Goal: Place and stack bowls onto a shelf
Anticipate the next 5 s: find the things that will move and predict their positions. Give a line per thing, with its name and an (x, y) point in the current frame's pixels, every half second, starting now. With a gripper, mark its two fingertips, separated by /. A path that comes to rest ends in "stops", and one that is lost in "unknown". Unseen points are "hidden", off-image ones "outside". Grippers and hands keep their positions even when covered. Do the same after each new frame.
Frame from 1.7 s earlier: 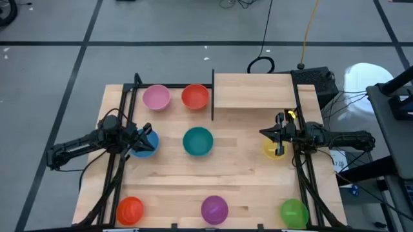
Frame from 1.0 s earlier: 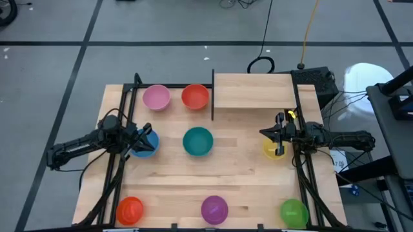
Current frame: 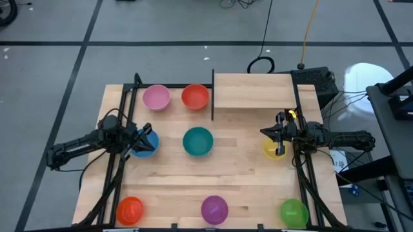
yellow bowl: (275, 148) (275, 148) (275, 148) (275, 148) (275, 148) (275, 148) (275, 148) (275, 148) (275, 148) (275, 138) (275, 123)
robot's right gripper: (260, 132)/(260, 132) (262, 123)/(262, 123) (270, 121)/(270, 121) (265, 144)/(265, 144) (264, 148)/(264, 147) (263, 147)/(263, 147) (263, 152)/(265, 149) (262, 152)/(264, 149) (262, 153)/(264, 150) (258, 153)/(258, 152) (262, 144)/(262, 144)

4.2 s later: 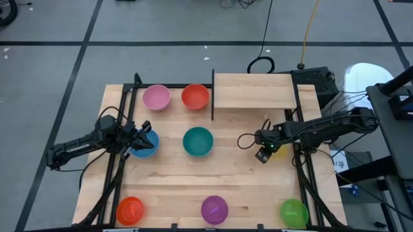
yellow bowl: (275, 148) (275, 132) (275, 117) (275, 102) (277, 96) (278, 90) (279, 87) stops
robot's left gripper: (154, 147)/(153, 149) (154, 147)/(153, 149) (154, 147)/(153, 149) (154, 147)/(153, 149) (154, 147)/(153, 149) (154, 147)/(153, 149) (154, 147)/(153, 149) (154, 147)/(153, 149) (154, 147)/(153, 149) (153, 147)/(152, 148) (148, 141)/(147, 142)
robot's right gripper: (261, 154)/(263, 151) (258, 152)/(259, 152) (265, 138)/(265, 138) (269, 111)/(269, 111) (273, 92)/(273, 92) (270, 92)/(270, 92) (271, 95)/(271, 95) (272, 95)/(274, 92) (285, 111)/(287, 108) (287, 128)/(287, 125) (287, 128)/(287, 125)

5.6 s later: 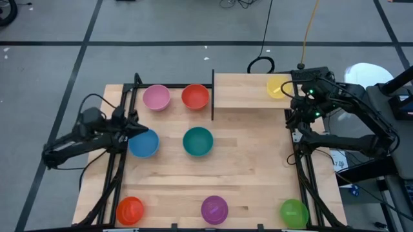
teal bowl: (198, 142) (198, 142) (198, 142) (198, 142) (198, 142) (198, 142) (198, 142) (198, 142) (197, 141) (193, 128) (192, 93)
robot's left gripper: (149, 129)/(149, 130) (150, 126)/(150, 126) (160, 130)/(160, 131) (171, 139)/(171, 142) (186, 146)/(184, 151) (189, 151)/(186, 156) (190, 150)/(187, 155) (192, 152)/(190, 156) (194, 156)/(193, 159) (199, 147)/(199, 147) (198, 106)/(198, 107)

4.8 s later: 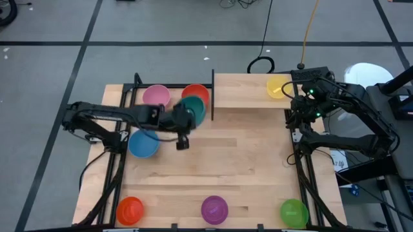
teal bowl: (190, 111) (194, 66) (222, 64) (232, 79) (230, 85) stops
robot's left gripper: (197, 126)/(197, 126) (203, 83)/(203, 83) (231, 83)/(231, 83) (236, 95)/(236, 96) (232, 100)/(232, 100) (232, 100)/(232, 102) (234, 95)/(234, 99) (218, 89)/(218, 92) (187, 88)/(188, 92) (175, 93)/(178, 95) (182, 91)/(185, 91)

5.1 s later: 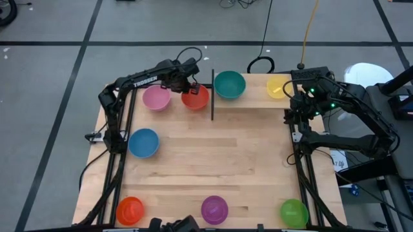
red bowl: (195, 97) (195, 97) (195, 97) (195, 97) (195, 97) (194, 97) (192, 92) (184, 79) (181, 61) (203, 52) (224, 70)
robot's left gripper: (182, 91)/(185, 91) (181, 94)/(184, 95) (183, 94)/(186, 94) (181, 90)/(184, 91) (179, 94)/(182, 94) (181, 96)/(184, 97) (183, 95)/(184, 95) (170, 75)/(170, 75) (169, 57)/(169, 57) (191, 45)/(191, 45) (214, 63)/(214, 63)

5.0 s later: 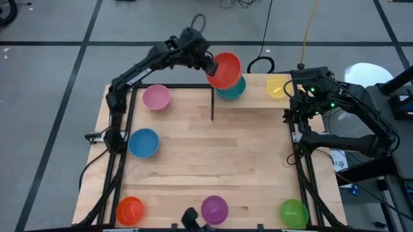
red bowl: (224, 70) (227, 77) (226, 80) (228, 82) stops
robot's left gripper: (214, 63)/(214, 63) (217, 70)/(218, 70) (216, 73)/(216, 73) (217, 72)/(219, 73) (219, 66)/(221, 68) (225, 59)/(225, 60) (229, 64)/(229, 64) (230, 67)/(230, 67) (228, 58)/(228, 58) (230, 64)/(230, 64) (229, 61)/(229, 61)

